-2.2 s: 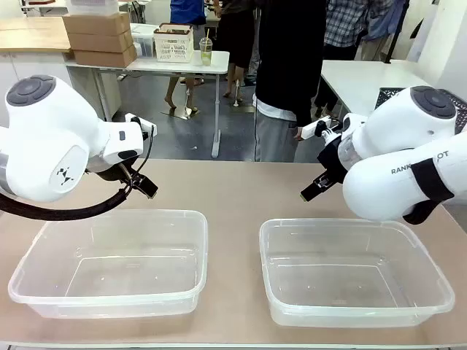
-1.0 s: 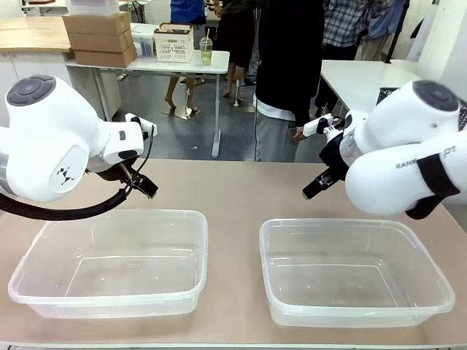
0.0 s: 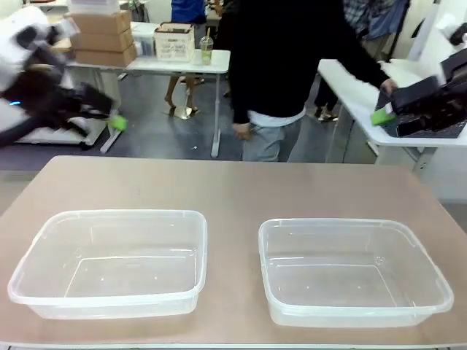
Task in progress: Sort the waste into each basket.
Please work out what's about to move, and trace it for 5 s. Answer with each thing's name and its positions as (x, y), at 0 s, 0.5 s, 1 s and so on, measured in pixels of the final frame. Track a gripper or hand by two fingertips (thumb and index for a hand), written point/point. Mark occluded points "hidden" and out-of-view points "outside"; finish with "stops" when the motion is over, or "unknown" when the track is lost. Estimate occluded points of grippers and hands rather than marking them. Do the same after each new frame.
dark gray perforated basket: (425, 114) (407, 132) (392, 183) (393, 182) (393, 182) (391, 182) (391, 183) (390, 183) stops
crushed red can: hidden (413, 137) (378, 186) (379, 184) (380, 184) (374, 176) (367, 171) (367, 175) (369, 180) (370, 184) (366, 182)
crushed black Pepsi can: hidden (382, 119) (366, 162) (368, 161) (367, 162) hidden (390, 176) hidden hidden hidden (387, 179)
crushed red can: hidden (429, 147) (390, 204) (390, 204) (390, 204) (380, 198) (378, 196) (381, 194) (385, 191) stops
large clear plastic bottle: hidden (420, 122) (401, 179) (402, 179) (403, 180) (405, 181) (405, 183) (404, 183) stops
hand on the left: (250, 136)/(246, 140) (234, 152)/(230, 155) (228, 147)/(224, 152) (260, 154)/(255, 160) outside (382, 168)/(366, 179) (383, 169)/(366, 175) outside outside outside (387, 175)/(377, 187)
hand on the right: (388, 95)/(397, 96) (394, 108)/(406, 104) (402, 153)/(417, 150) (406, 141)/(424, 152) (385, 161)/(408, 175) (376, 152)/(388, 181) (381, 155)/(408, 184) outside outside outside outside
robot's left gripper: (120, 128)/(89, 134) (69, 104)/(50, 138) (79, 117)/(54, 145) (76, 117)/(52, 145) (76, 117)/(52, 145) (14, 189)/outside outside (17, 199)/outside (24, 211)/outside (37, 226)/outside (51, 238)/(5, 238)
robot's right gripper: (396, 133)/(371, 122) (456, 121)/(464, 80) (448, 129)/(446, 94) (450, 129)/(449, 94) (450, 129)/(448, 94) (374, 131)/(364, 101) (330, 142)/(313, 116) (237, 217)/(188, 208) (215, 232)/(165, 228) (230, 257)/(186, 254) (218, 266)/(175, 263)

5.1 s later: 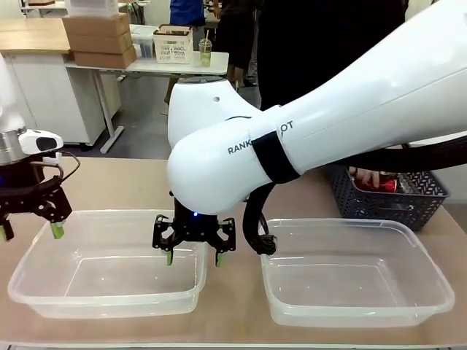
clear plastic bin: (111, 263) (110, 263) (112, 260) (118, 253) (124, 245) (155, 240) (203, 237) (250, 233) (260, 233) stops
crushed red can: (365, 182) hidden hidden hidden hidden hidden hidden hidden hidden (347, 122) (267, 182)
crushed black Pepsi can: (387, 179) (387, 183) (385, 185) (382, 184) (378, 183) hidden hidden hidden hidden hidden hidden
crushed red can: (384, 187) (380, 197) (378, 202) (377, 202) (376, 202) hidden hidden hidden hidden hidden hidden
hand on the left: (387, 175)/(377, 187) (384, 178)/(377, 189) (380, 177)/(375, 189) (373, 168)/(366, 182) (365, 160)/(358, 176) (360, 151)/(352, 166) (356, 141)/(349, 154) (351, 132)/(345, 141) (349, 127)/(343, 139) (347, 124)/(341, 139) (279, 172)/(257, 190)
hand on the right: outside outside (389, 173)/(401, 172) (384, 170)/(399, 175) (380, 168)/(398, 178) outside outside outside outside outside outside
robot's left gripper: (53, 238)/(13, 239) (58, 237)/(36, 237) (43, 239)/(38, 239) (41, 232)/(37, 232) (47, 206)/(43, 206) (57, 210)/(52, 210) (151, 191)/(146, 192) (180, 196)/(176, 196) stops
robot's right gripper: (217, 264)/(177, 262) (213, 262)/(187, 261) (207, 264)/(202, 264) (215, 254)/(212, 254) (242, 237)/(239, 237) (245, 237)/(242, 237) (320, 234)/(317, 234) (354, 241)/(350, 240) stops

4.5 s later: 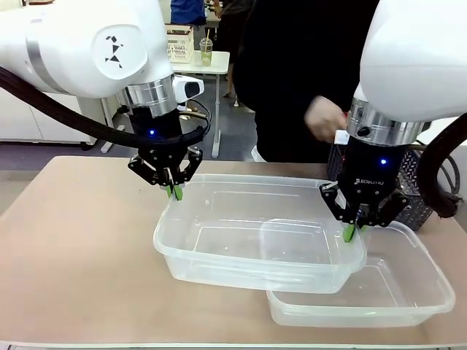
clear plastic bin: (260, 233) (260, 233) (260, 233) (260, 233) (260, 233) (260, 233) (260, 233) (260, 233) (257, 224) (241, 182) (232, 156)
crushed red can: (347, 122) (267, 182) (251, 215) (245, 235) (237, 241) (233, 242) (233, 242) (221, 248) (215, 242) (206, 200) (200, 175)
crushed black Pepsi can: hidden hidden (328, 120) (285, 175) (256, 218) (252, 219) (252, 220) (258, 221) (256, 213) (242, 175) (234, 152)
crushed red can: hidden hidden hidden hidden (349, 147) hidden (271, 192) (290, 223) (288, 222) (273, 181) (264, 157)
hand on the left: (347, 124)/(341, 139) (279, 172)/(257, 190) (312, 130)/(309, 149) (297, 144)/(288, 157) (310, 141)/(305, 151) (347, 122)/(346, 136) (287, 165)/(255, 182) (263, 142)/(249, 157) (243, 120)/(244, 140) (205, 111)/(217, 145) (183, 105)/(201, 148)
robot's left gripper: (178, 197)/(174, 197) (178, 197)/(174, 197) (178, 197)/(174, 197) (178, 197)/(174, 197) (178, 197)/(174, 197) (178, 197)/(174, 197) (178, 197)/(174, 197) (178, 197)/(174, 197) (178, 197)/(174, 197) (172, 160)/(168, 160) (162, 132)/(158, 132)
robot's right gripper: (353, 241)/(349, 241) (353, 241)/(349, 241) (353, 241)/(349, 241) (353, 241)/(349, 241) (353, 241)/(349, 241) (353, 241)/(349, 241) (353, 241)/(349, 241) (353, 241)/(349, 241) (353, 241)/(349, 241) (337, 200)/(334, 200) (303, 163)/(300, 163)

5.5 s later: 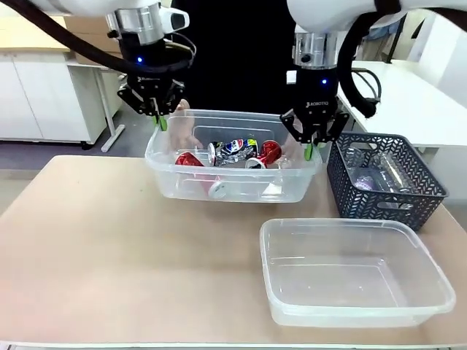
clear plastic bin: (233, 156) (235, 158) (238, 155) (237, 153) (234, 152) (231, 152) (191, 143) (150, 139) (111, 156) (71, 172) (71, 172)
crushed red can: (201, 175) (202, 177) (208, 173) (210, 169) (207, 168) (206, 166) (169, 152) (134, 146) (101, 175) (69, 203) (69, 203)
crushed black Pepsi can: (233, 152) (233, 154) (236, 153) (236, 151) (234, 150) (233, 149) (200, 140) (166, 137) (132, 156) (97, 175) (97, 175)
crushed red can: (264, 156) (265, 158) (265, 155) (263, 153) (260, 152) (258, 152) (194, 141) (138, 135) (110, 148) (82, 160) (82, 160)
hand on the left: (185, 104)/(202, 148) (187, 106)/(203, 149) (191, 109)/(208, 146) (193, 110)/(211, 143) (192, 110)/(210, 142) (191, 110)/(208, 141) (153, 115)/(153, 134) (123, 119)/(109, 128) outside outside outside
hand on the right: (296, 124)/(280, 164) (299, 121)/(281, 163) (296, 120)/(279, 159) (290, 120)/(276, 155) (287, 119)/(274, 151) (285, 117)/(271, 148) (244, 120)/(230, 150) (212, 123)/(197, 152) outside outside outside
robot's left gripper: (163, 129)/(159, 129) (168, 128)/(153, 128) (179, 121)/(151, 122) (183, 120)/(142, 120) (183, 119)/(142, 120) (192, 110)/(149, 111) (293, 195)/(243, 195) (294, 194)/(244, 194) (272, 272)/(224, 265) (281, 273)/(237, 268) (266, 279)/(259, 278)
robot's right gripper: (311, 157)/(309, 157) (318, 154)/(308, 154) (330, 143)/(303, 141) (337, 147)/(296, 141) (336, 148)/(295, 141) (345, 149)/(303, 143) (444, 207)/(396, 203) (442, 210)/(395, 207) (447, 239)/(401, 244) (454, 251)/(408, 258) (433, 263)/(427, 264)

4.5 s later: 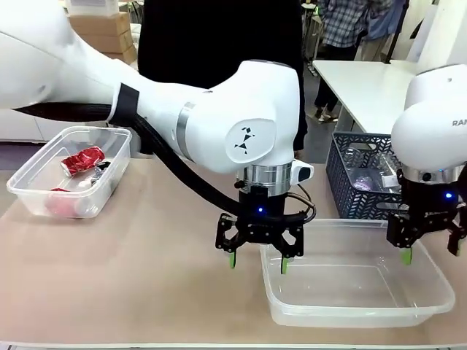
clear plastic bin: (353, 273) (352, 273) (347, 267) (336, 254) (325, 240) (285, 221) (246, 204) stops
small plastic bottle with blue cap: (363, 184) (363, 184) (363, 184) (363, 184) (363, 184) (364, 185) (366, 184) (357, 173) (310, 137) (262, 102) (279, 201)
crushed clear plastic cup: (355, 160) (355, 160) (358, 162) (364, 167) (371, 173) (376, 177) (379, 180) (379, 179) (377, 179) (375, 180) (372, 181)
hand on the left: outside outside (328, 111)/(324, 125) (348, 127)/(347, 145) (369, 143)/(370, 165) (382, 159)/(377, 177) (388, 170)/(377, 181) (366, 150)/(357, 161) (314, 118)/(304, 137) (262, 86)/(250, 113) (289, 186)/(261, 209)
hand on the right: outside outside (377, 134)/(385, 148) (376, 137)/(386, 154) (376, 141)/(387, 161) (383, 149)/(397, 166) (390, 157)/(406, 171) (385, 156)/(398, 174) (377, 154)/(390, 170) (369, 152)/(382, 165) (363, 155)/(374, 172)
robot's left gripper: (281, 273)/(237, 268) (266, 279)/(259, 278) (268, 277)/(261, 276) (267, 275)/(262, 274) (234, 236)/(230, 236) (182, 206)/(178, 206) (159, 200)/(154, 200) stops
robot's right gripper: (454, 251)/(408, 258) (433, 263)/(427, 264) (432, 265)/(430, 265) (427, 266)/(424, 266) (419, 251)/(417, 251) (357, 211)/(354, 211) (325, 197)/(322, 196) stops

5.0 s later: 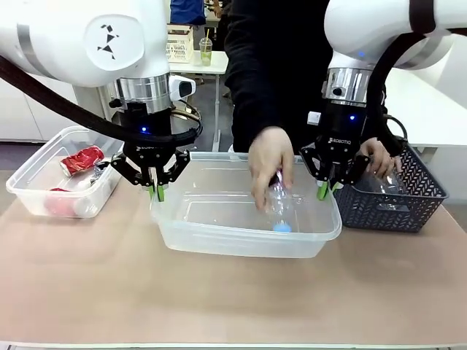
clear plastic bin: (246, 205) (246, 205) (246, 205) (246, 205) (246, 205) (246, 205) (246, 205) (246, 205) (231, 180) (221, 167) (221, 164)
small plastic bottle with blue cap: (279, 201) (299, 217) (299, 217) (300, 217) (301, 217) (302, 217) (302, 217) (302, 217) (282, 189) (268, 172) (267, 170)
crushed clear plastic cup: (372, 181) (321, 118) (255, 139) (258, 172) (260, 205) (262, 226) (262, 226) (263, 227) (250, 196) (238, 182) (237, 181)
large clear plastic bottle: (392, 177) (392, 177) (390, 179) (331, 164) (272, 149) (235, 154) (230, 188) (228, 202) (216, 179) (206, 163) (206, 161)
hand on the left: (289, 186)/(261, 209) (278, 87)/(274, 109) (260, 144)/(242, 160) (261, 131)/(246, 150) (263, 117)/(251, 141) (251, 112)/(241, 133) (218, 118)/(210, 129) (198, 127)/(195, 145) (191, 119)/(201, 149) (180, 120)/(194, 154) (177, 120)/(190, 155)
hand on the right: (363, 155)/(374, 172) outside (369, 160)/(403, 176) (338, 139)/(358, 154) (308, 119)/(312, 133) (283, 107)/(278, 120) (265, 110)/(261, 119) (284, 114)/(271, 144) (289, 122)/(276, 154) (278, 127)/(262, 154) (276, 128)/(260, 154)
robot's left gripper: (160, 198)/(155, 199) (160, 198)/(155, 199) (160, 198)/(155, 199) (160, 199)/(155, 199) (160, 199)/(155, 199) (160, 199)/(155, 199) (160, 199)/(155, 199) (160, 199)/(155, 199) (157, 184)/(152, 184) (152, 163)/(149, 163) (153, 161)/(149, 161)
robot's right gripper: (326, 199)/(323, 198) (326, 199)/(323, 198) (326, 199)/(323, 198) (326, 199)/(323, 198) (326, 199)/(323, 198) (326, 199)/(323, 198) (326, 199)/(323, 198) (326, 199)/(323, 198) (309, 178)/(307, 178) (284, 153)/(282, 153) (286, 153)/(284, 153)

